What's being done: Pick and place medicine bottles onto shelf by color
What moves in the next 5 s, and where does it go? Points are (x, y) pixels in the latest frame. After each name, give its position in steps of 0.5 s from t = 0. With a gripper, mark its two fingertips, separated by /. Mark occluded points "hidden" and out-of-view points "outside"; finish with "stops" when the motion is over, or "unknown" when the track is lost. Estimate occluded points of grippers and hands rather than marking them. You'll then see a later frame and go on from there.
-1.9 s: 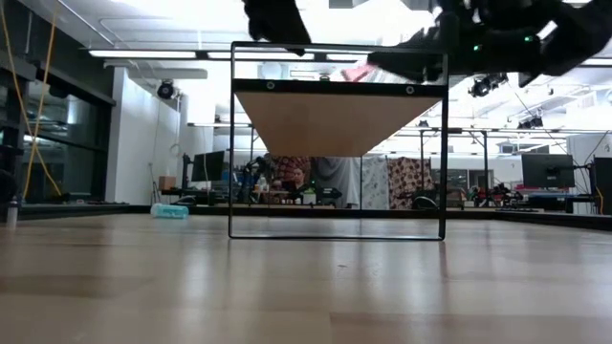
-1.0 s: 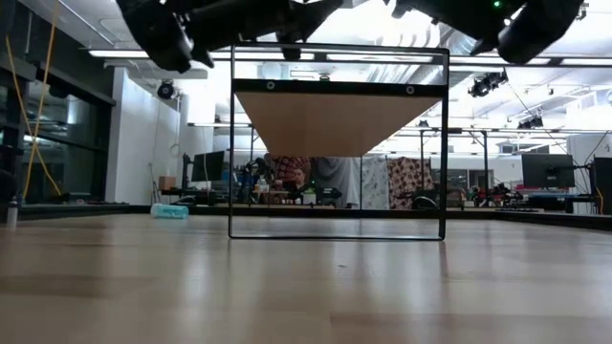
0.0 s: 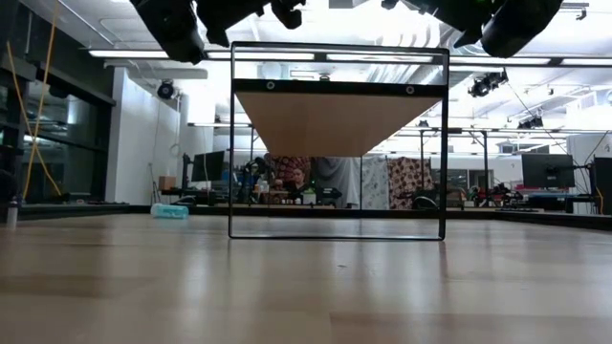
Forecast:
pink medicine bottle: hidden hidden hidden hidden hidden (336, 3) (276, 70) hidden hidden hidden hidden
robot's left gripper: outside outside outside outside outside outside (282, 72)/(284, 67) (292, 93)/(294, 91) (291, 108)/(294, 107) (292, 110)/(294, 107) (292, 102)/(297, 98)
robot's right gripper: outside outside outside outside outside (378, 21)/(380, 26) (403, 29)/(404, 34) (397, 41)/(398, 46) stops

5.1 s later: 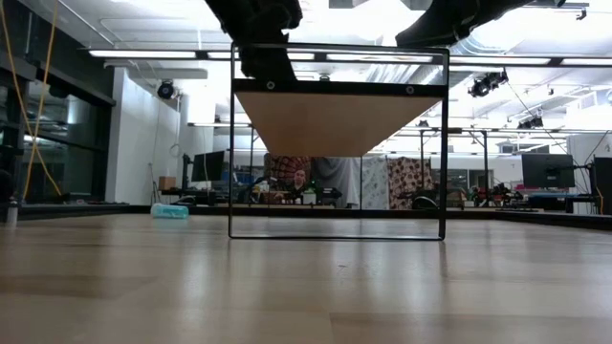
robot's left gripper: (292, 97)/(297, 92) (286, 26)/(290, 9) (270, 7)/outside (260, 1)/outside outside outside outside outside outside outside outside
robot's right gripper: (397, 41)/(398, 45) (396, 39)/(397, 44) (424, 64)/(421, 73) outside/(593, 133) outside outside outside outside outside outside (498, 39)/(494, 42)

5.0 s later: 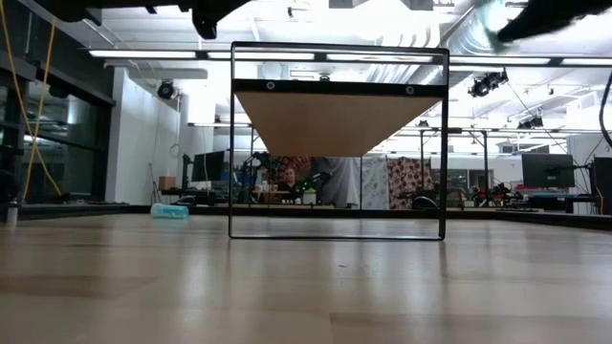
teal medicine bottle: (494, 26) (431, 43) (405, 46) (391, 62) (400, 65) (409, 68) hidden hidden hidden hidden hidden
robot's right gripper: (498, 39)/(494, 42) (427, 67)/(425, 68) (401, 51)/(399, 54) (387, 79)/(385, 81) (405, 85)/(404, 89) (405, 70)/(404, 74) (391, 91)/(389, 95) (362, 110)/(362, 114) (363, 116)/(363, 119) (363, 115)/(363, 120) (383, 109)/(382, 117)

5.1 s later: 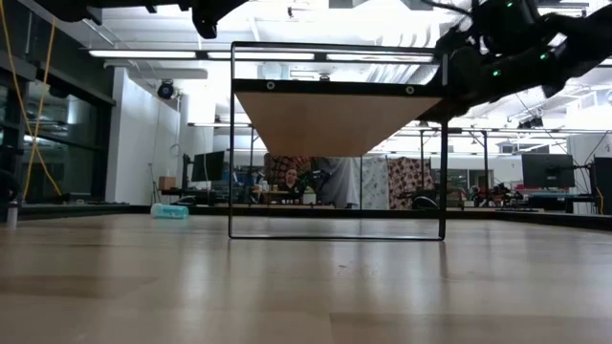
teal medicine bottle: (169, 211) (169, 211) (169, 211) (169, 211) (165, 211) (156, 211) (152, 211) (152, 211) (152, 211) (149, 209) (148, 190)
robot's left gripper: outside (259, 13)/outside (193, 122)/(207, 121) (167, 190)/(175, 196) (169, 205)/(172, 214) (166, 202)/(166, 212) (148, 199)/(150, 206) (139, 209)/(143, 215) (139, 213)/(142, 218) (134, 215)/(137, 217) (138, 199)/(141, 199)
robot's right gripper: (393, 108)/(391, 115) (416, 88)/(413, 97) stops

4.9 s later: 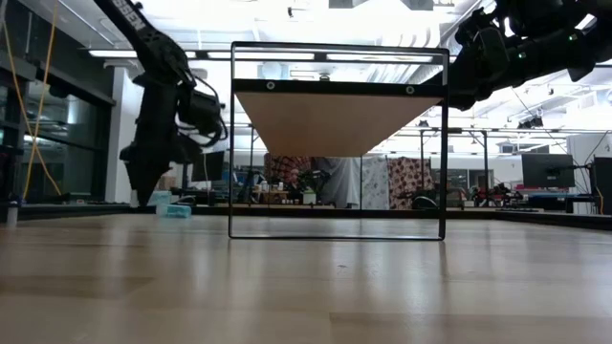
teal medicine bottle: (150, 199) (142, 156) (148, 86) hidden (321, 5) (336, 13) (342, 16) (343, 15) (344, 16) (344, 18) (364, 25)
robot's left gripper: (139, 204)/(141, 205) (132, 165)/(134, 164) (139, 79)/(140, 70) (214, 12)/outside (322, 26)/(321, 16) (336, 38)/(337, 31) (338, 36)/(339, 28) (338, 36)/(339, 28) (340, 35)/(341, 27) (340, 35)/(342, 24) (303, 12)/outside
robot's right gripper: (415, 92)/(413, 100) (414, 87)/(412, 96) (414, 64)/(408, 75) (419, 31)/(408, 50) (405, 10)/(390, 32) (363, 3)/(356, 24) (354, 2)/(350, 23) (354, 5)/(351, 15) (355, 3)/(352, 12) (355, 9)/(352, 18) (376, 14)/(374, 21)

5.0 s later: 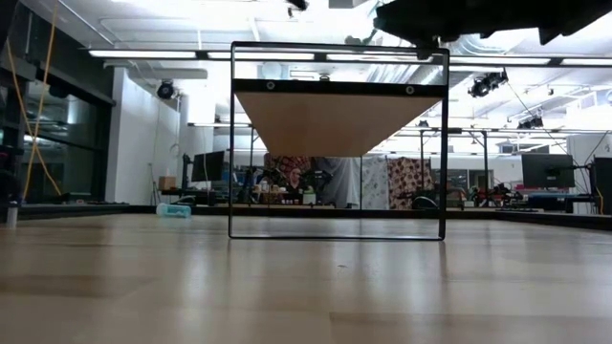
teal medicine bottle: (364, 25) hidden hidden hidden hidden hidden hidden hidden hidden (286, 30) (283, 60)
robot's left gripper: (303, 12)/outside outside outside outside outside outside outside outside outside (286, 37)/(288, 30) (299, 69)/(298, 65)
robot's right gripper: (376, 14)/(374, 21) outside outside outside outside outside outside outside outside outside outside

